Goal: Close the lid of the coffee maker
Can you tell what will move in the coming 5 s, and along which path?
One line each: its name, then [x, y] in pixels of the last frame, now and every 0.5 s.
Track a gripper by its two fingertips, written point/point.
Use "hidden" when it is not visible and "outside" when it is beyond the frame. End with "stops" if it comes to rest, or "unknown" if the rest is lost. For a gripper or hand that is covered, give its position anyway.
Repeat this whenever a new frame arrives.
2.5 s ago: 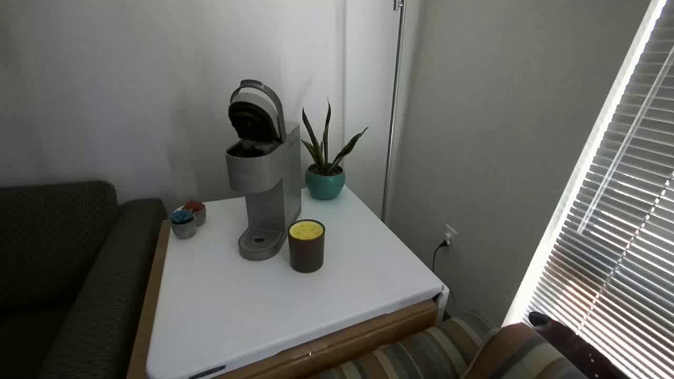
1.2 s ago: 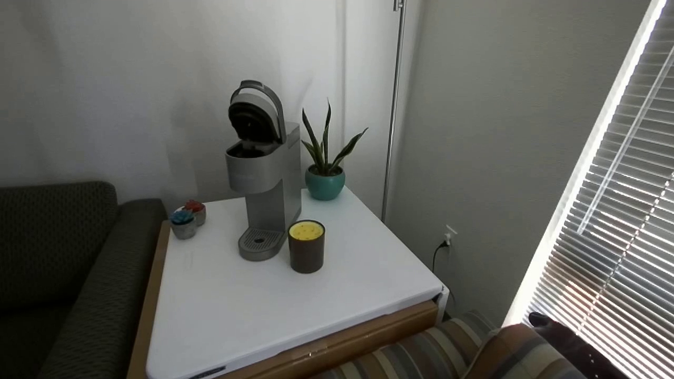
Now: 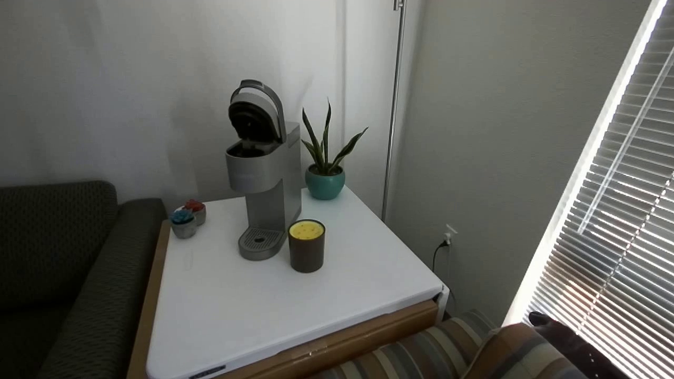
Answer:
gripper: outside [203, 48]/[196, 26] [210, 59]/[202, 37] [221, 63]/[213, 40] [251, 64]/[243, 42] [257, 68]/[252, 55] [255, 67]/[255, 65] [255, 74]/[255, 73] [246, 83]/[246, 83] [231, 88]/[231, 88] [222, 97]/[222, 97]

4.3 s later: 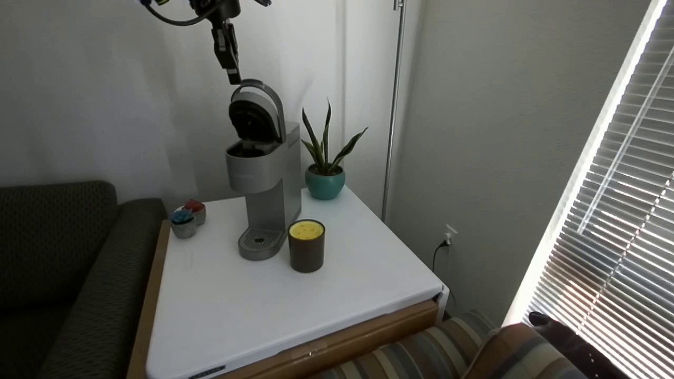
gripper: [237, 83]/[237, 83] [223, 99]/[223, 99] [220, 78]/[220, 78] [237, 69]/[237, 68] [260, 78]/[260, 78] [264, 81]/[264, 81] [255, 81]/[255, 80] [238, 83]/[238, 83] [236, 78]/[236, 77] [241, 69]/[241, 69] [249, 80]/[249, 80]

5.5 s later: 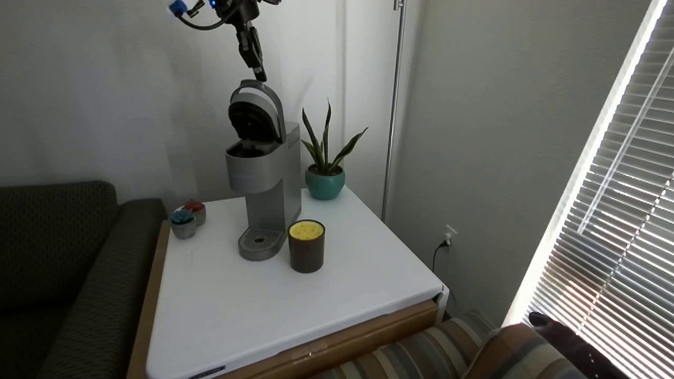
gripper: [263, 81]/[263, 81] [261, 87]/[261, 87] [254, 86]/[254, 86] [242, 81]/[242, 81] [240, 77]/[240, 77] [249, 70]/[249, 69] [257, 80]/[257, 80] [260, 81]/[260, 81] [260, 76]/[260, 76] [257, 91]/[257, 91] [251, 93]/[251, 93]

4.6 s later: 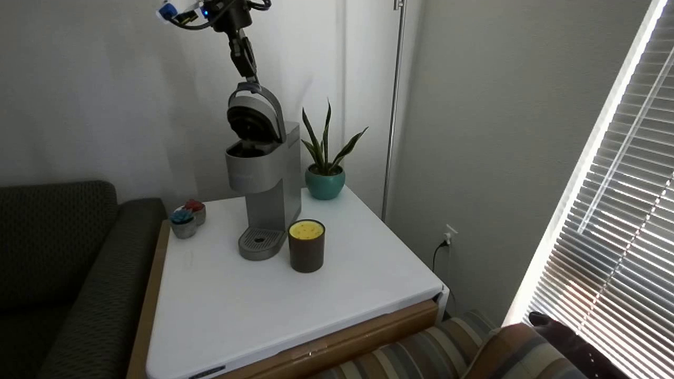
grey coffee maker lid: [255, 114] [254, 118] [253, 124] [253, 136] [253, 140] stops
gripper: [257, 92]/[257, 92] [249, 93]/[249, 93] [238, 99]/[238, 99] [230, 117]/[230, 117] [227, 123]/[227, 123] [226, 124]/[226, 124] [224, 128]/[224, 128] [222, 139]/[222, 139] [207, 183]/[207, 182] [202, 177]/[202, 177] [185, 130]/[185, 130]

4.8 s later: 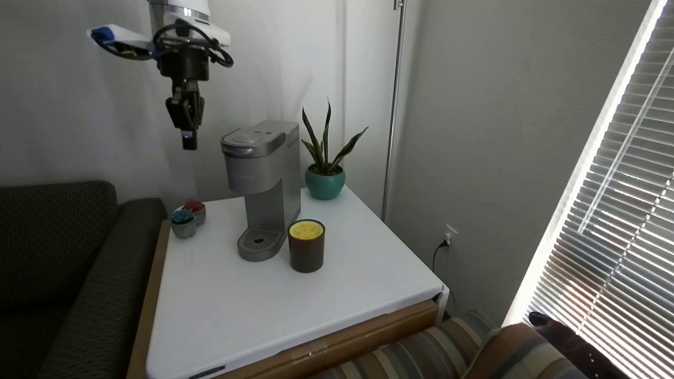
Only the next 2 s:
gripper: [193, 151]/[193, 151] [181, 108]/[181, 108] [183, 93]/[183, 93] [183, 88]/[185, 86] [172, 80]/[179, 75]

